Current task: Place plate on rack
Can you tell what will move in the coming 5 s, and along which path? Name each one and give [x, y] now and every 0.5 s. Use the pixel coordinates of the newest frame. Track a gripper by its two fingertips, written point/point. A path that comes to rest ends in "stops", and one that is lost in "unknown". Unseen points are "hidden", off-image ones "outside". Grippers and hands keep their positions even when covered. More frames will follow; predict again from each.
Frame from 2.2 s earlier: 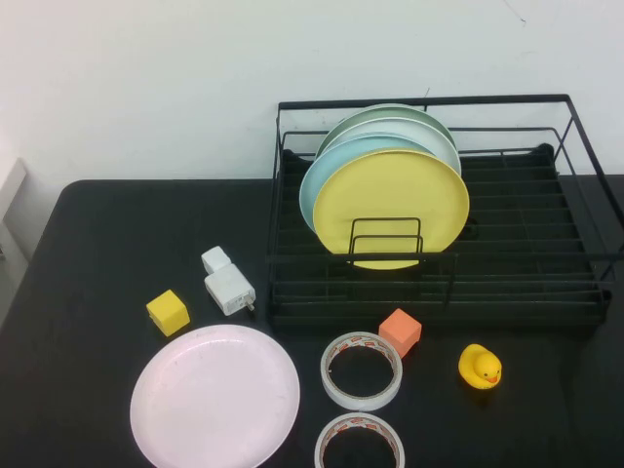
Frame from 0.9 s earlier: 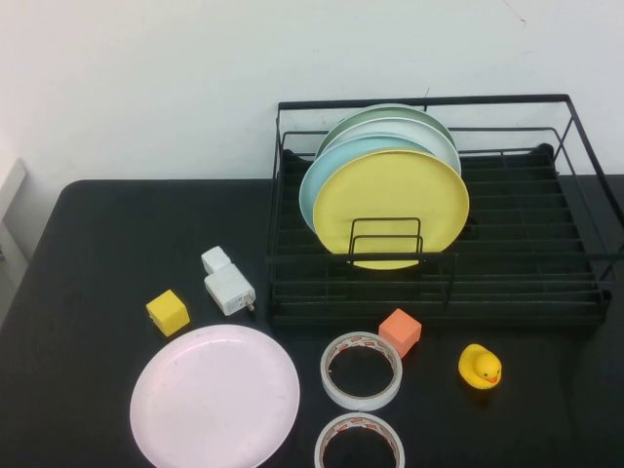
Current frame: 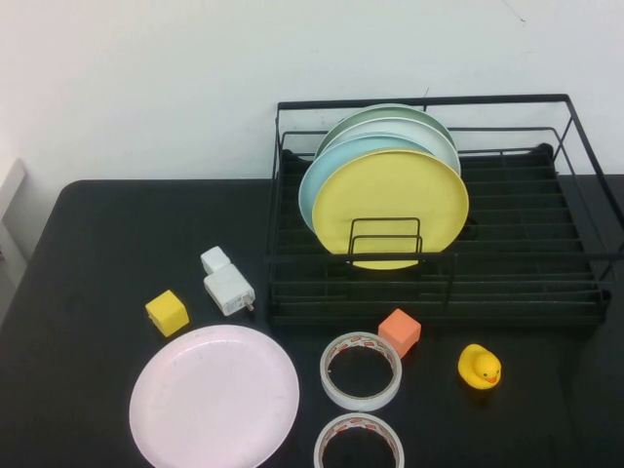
pink plate: [215, 400] [215, 400] [215, 400] [215, 400] [215, 400] [221, 406] [225, 409] [222, 408] [223, 413] [223, 413] [231, 417]
robot's left gripper: outside [9, 423]/[9, 423] [49, 390]/[101, 393] [98, 410]/[152, 404] [119, 439]/[169, 433] [152, 443]/[158, 442] [152, 415]/[154, 415] [143, 389]/[144, 389] [134, 382]/[134, 382] [132, 441]/[171, 435] [165, 443]/[169, 442]

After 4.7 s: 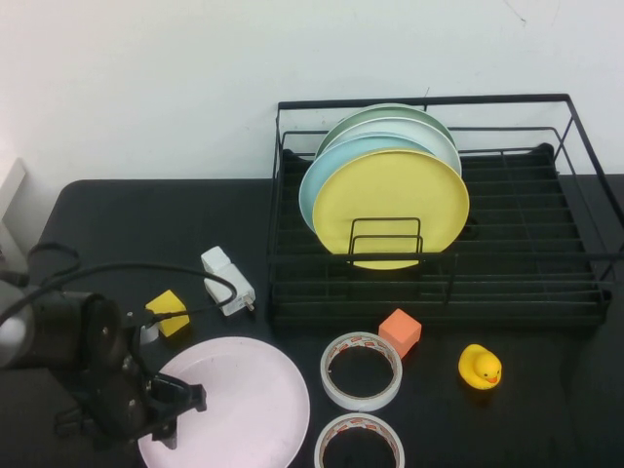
pink plate: [223, 413] [237, 420] [247, 421] [253, 402] [263, 376] [293, 304] [366, 284] [465, 322] [487, 312] [485, 272] [474, 234]
white tape roll: [361, 371] [361, 371] [362, 371] [369, 373] [375, 373] [375, 373] [375, 373] hidden [375, 373] stops
white tape roll: [360, 455] [362, 456] [377, 461] stops
orange cube: [400, 332] [400, 332] [401, 332] [408, 331] [414, 330] [414, 330] [414, 330] hidden hidden hidden hidden
robot's left gripper: [146, 450]/[176, 444] [167, 438]/[170, 438] [178, 428]/[179, 428] [187, 420]/[187, 420] [186, 381]/[186, 381] [209, 313]/[209, 313] [263, 242]/[263, 242] [373, 253]/[374, 253] [378, 232]/[379, 232] [352, 209]/[377, 223] [174, 158]/[191, 161]
robot's right gripper: outside outside outside outside outside outside outside [616, 241]/outside [558, 329]/[568, 302] [563, 276]/[566, 268] [568, 175]/[573, 167]

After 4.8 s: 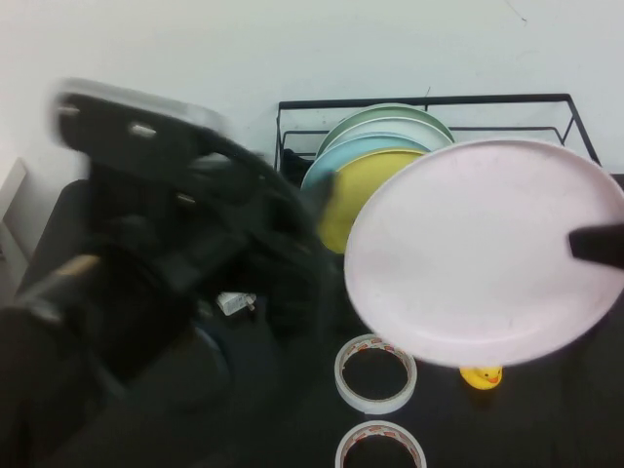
pink plate: [487, 253] [455, 206] [422, 159] [411, 157] [409, 164] [394, 174] [388, 195] [386, 217] [384, 240] [382, 229] [381, 227]
robot's left gripper: [262, 164]/[322, 177] [140, 234]/[141, 235] [149, 357]/[149, 357] [157, 362]/[157, 362] [157, 362]/[157, 362] [152, 359]/[152, 359] [151, 359]/[151, 359] [137, 350]/[137, 350] [126, 345]/[126, 345] stops
robot's right gripper: [570, 242]/[574, 234] [560, 76]/[564, 68] [472, 107]/[474, 98] [457, 148]/[459, 140] [459, 137]/[462, 129] [441, 144]/[443, 136] [435, 158]/[445, 127] [457, 78]/[466, 67] [406, 207]/[406, 207] [399, 215]/[399, 215] [388, 196]/[388, 196]

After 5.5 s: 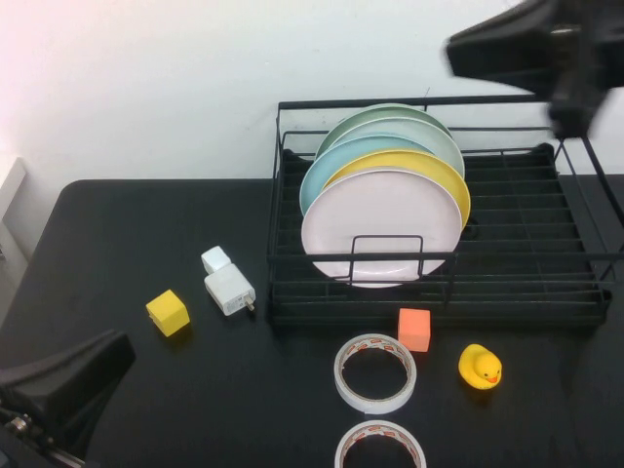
robot's left gripper: [126, 345]/[126, 345] [125, 345]/[126, 345] [127, 345]/[127, 345] [127, 345]/[127, 345] [127, 346]/[127, 346] [127, 346]/[127, 346] [127, 346]/[127, 346] [127, 346]/[127, 346] [127, 346]/[127, 346] [117, 341]/[117, 341] [128, 366]/[128, 366]
robot's right gripper: [450, 51]/[450, 51] outside outside outside outside outside outside outside outside stops

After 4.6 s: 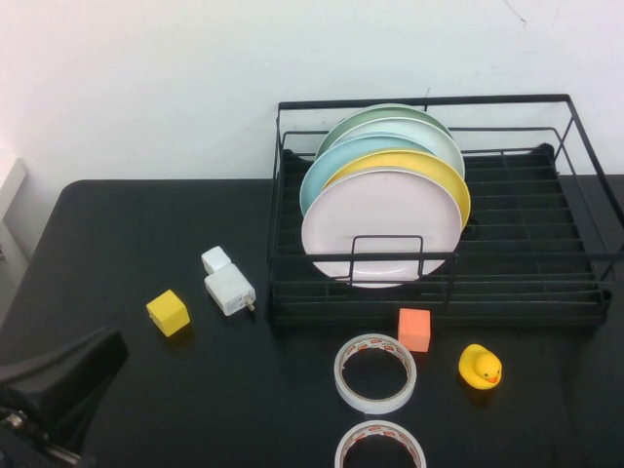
robot's left gripper: [118, 341]/[118, 341] [124, 368]/[124, 368] outside outside outside stops

